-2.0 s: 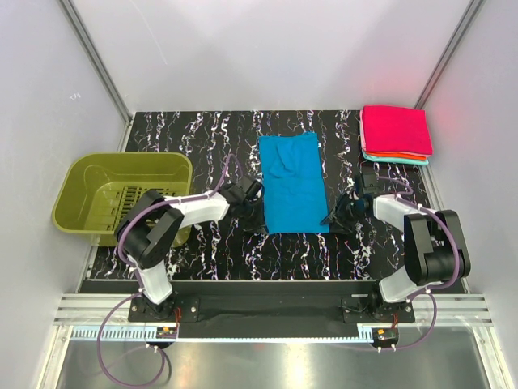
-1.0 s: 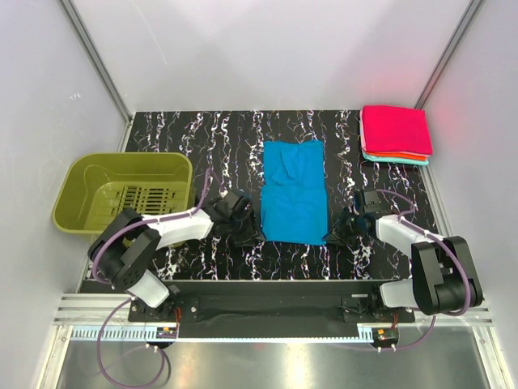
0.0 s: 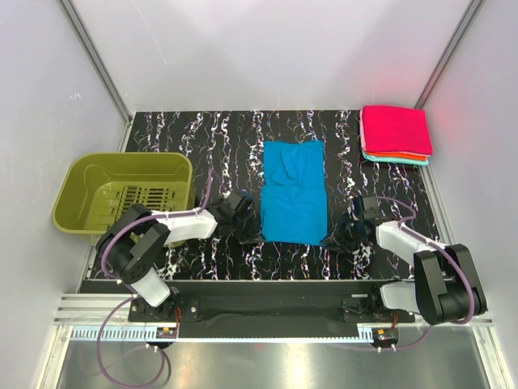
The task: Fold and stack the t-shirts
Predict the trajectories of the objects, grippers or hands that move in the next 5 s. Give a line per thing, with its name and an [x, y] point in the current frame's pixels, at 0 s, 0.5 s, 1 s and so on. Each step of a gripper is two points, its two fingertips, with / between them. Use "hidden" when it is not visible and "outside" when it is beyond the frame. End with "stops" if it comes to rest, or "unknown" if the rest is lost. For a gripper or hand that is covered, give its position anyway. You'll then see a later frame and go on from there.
blue t-shirt: [294, 193] [295, 195] [295, 208] [294, 198] [291, 180] [290, 178] [290, 178] [289, 179] [289, 179] [288, 178] [285, 174]
robot's left gripper: [264, 239]/[264, 239] [263, 238]/[263, 238] [267, 244]/[267, 244] [265, 193]/[265, 193] [264, 147]/[264, 147] [259, 147]/[264, 145] [266, 166]/[270, 164] [267, 183]/[271, 181] [263, 157]/[269, 154] [264, 162]/[269, 160] [261, 159]/[266, 156]
robot's right gripper: [321, 243]/[324, 246] [328, 240]/[328, 240] [337, 242]/[337, 242] [331, 200]/[331, 200] [322, 156]/[322, 156] [319, 152]/[326, 157] [319, 164]/[328, 170] [315, 169]/[315, 170] [310, 163]/[317, 168] [309, 157]/[316, 162] [310, 158]/[312, 160]

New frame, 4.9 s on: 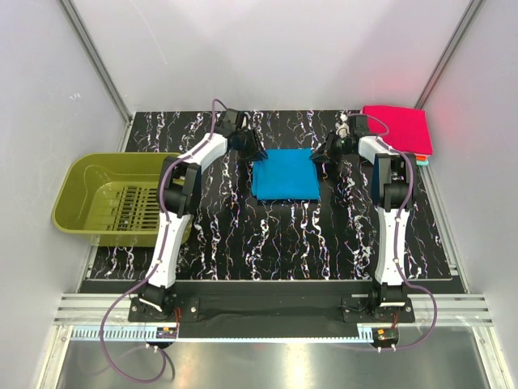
robot's left gripper: [260, 159]/[266, 156] [260, 145]/[267, 142] [253, 180]/[261, 177] [258, 191]/[258, 191] [255, 182]/[262, 180] [259, 171]/[264, 169] [258, 167]/[263, 166] [259, 168]/[260, 167] [257, 166]/[257, 166] [256, 165]/[258, 164] [253, 155]/[257, 153]
robot's right gripper: [311, 159]/[312, 160] [311, 152]/[318, 158] [309, 173]/[318, 180] [314, 194]/[314, 194] [311, 187]/[319, 192] [313, 170]/[320, 175] [312, 167]/[319, 171] [312, 167]/[318, 171] [313, 169]/[314, 170] [311, 167]/[315, 170] [309, 160]/[319, 168]

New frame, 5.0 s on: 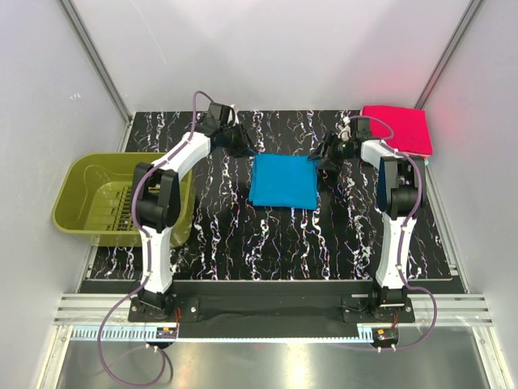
blue t-shirt: [283, 182] [283, 182] [283, 182] [283, 182] [282, 183] [283, 184] [294, 181] [323, 169] [357, 150] [382, 133] [388, 129]
robot's left gripper: [254, 154]/[257, 152] [257, 161]/[262, 160] [253, 168]/[259, 169] [245, 180]/[251, 181] [241, 178]/[246, 178] [239, 179]/[244, 180] [238, 180]/[243, 180] [238, 180]/[244, 180] [240, 182]/[245, 182] stops
robot's right gripper: [309, 160]/[319, 167] [312, 158]/[316, 161] [308, 155]/[319, 162] [307, 159]/[320, 163] [304, 162]/[310, 164] [308, 168]/[308, 168] [325, 161]/[325, 161] [348, 145]/[348, 145] [380, 119]/[380, 119] [399, 107]/[399, 107] [410, 98]/[410, 98]

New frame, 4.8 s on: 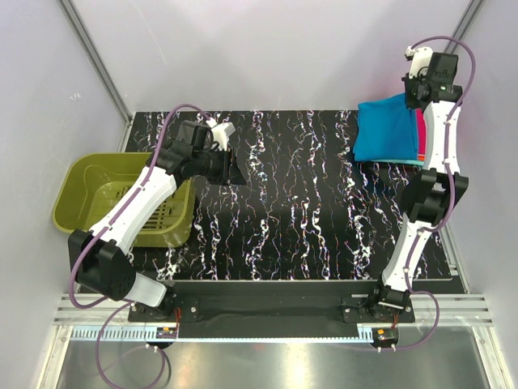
robot's left gripper: [241, 182]/[246, 182] [242, 184]/[247, 184] [242, 184]/[247, 185] [243, 185]/[248, 185] [243, 187]/[248, 187] [243, 189]/[249, 189] [243, 189]/[249, 189] [235, 178]/[241, 178] [218, 162]/[232, 166] [208, 179]/[231, 184] [208, 179]/[230, 185]
robot's right gripper: [409, 101]/[409, 101] [410, 100]/[410, 100] [418, 95]/[418, 95] [419, 96]/[419, 96] [422, 103]/[422, 103] [420, 99]/[420, 99] [419, 102]/[433, 100] [387, 94]/[411, 100] [345, 149]/[364, 159] [338, 168]/[354, 179] [339, 168]/[355, 178]

